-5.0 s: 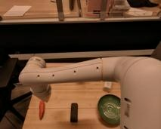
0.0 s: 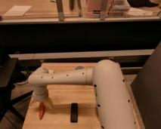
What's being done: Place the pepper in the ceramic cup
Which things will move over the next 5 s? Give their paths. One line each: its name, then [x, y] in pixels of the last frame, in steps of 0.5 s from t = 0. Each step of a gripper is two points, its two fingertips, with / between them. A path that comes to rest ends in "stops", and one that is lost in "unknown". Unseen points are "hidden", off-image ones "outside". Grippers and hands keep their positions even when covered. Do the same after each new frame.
robot's right gripper: [49, 112]/[30, 109] [48, 112]/[30, 109] [48, 112]/[30, 109] [48, 112]/[31, 109] [47, 112]/[32, 110] [42, 111]/[37, 110] [43, 109]/[41, 109] [44, 108]/[41, 107] [49, 104]/[46, 103] [52, 101]/[48, 100] [53, 103]/[45, 100]

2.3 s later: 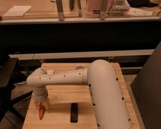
robot's right gripper: [44, 111]/[35, 110] [41, 110]/[39, 110] [43, 108]/[42, 107] [48, 106]/[45, 105] [49, 101]/[46, 100] [53, 102]/[46, 100] [55, 103]/[46, 100] [53, 104]/[45, 101] [51, 104]/[45, 102] [52, 104]/[43, 101] [52, 107]/[40, 104]

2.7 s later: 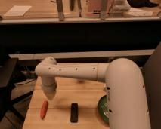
robot's right gripper: [53, 103]/[45, 100] [53, 104]/[45, 100] [53, 104]/[45, 101] [52, 105]/[42, 102] [51, 105]/[43, 102] [52, 107]/[41, 104] [52, 106]/[38, 103] [52, 108]/[39, 105] [54, 109]/[35, 107] [53, 109]/[35, 107] [53, 109]/[35, 108]

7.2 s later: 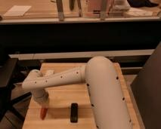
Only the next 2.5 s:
robot's right gripper: [45, 110]/[43, 109] [50, 110]/[37, 109] [52, 110]/[34, 109] [52, 110]/[34, 110] [55, 112]/[39, 110] [51, 111]/[44, 111]

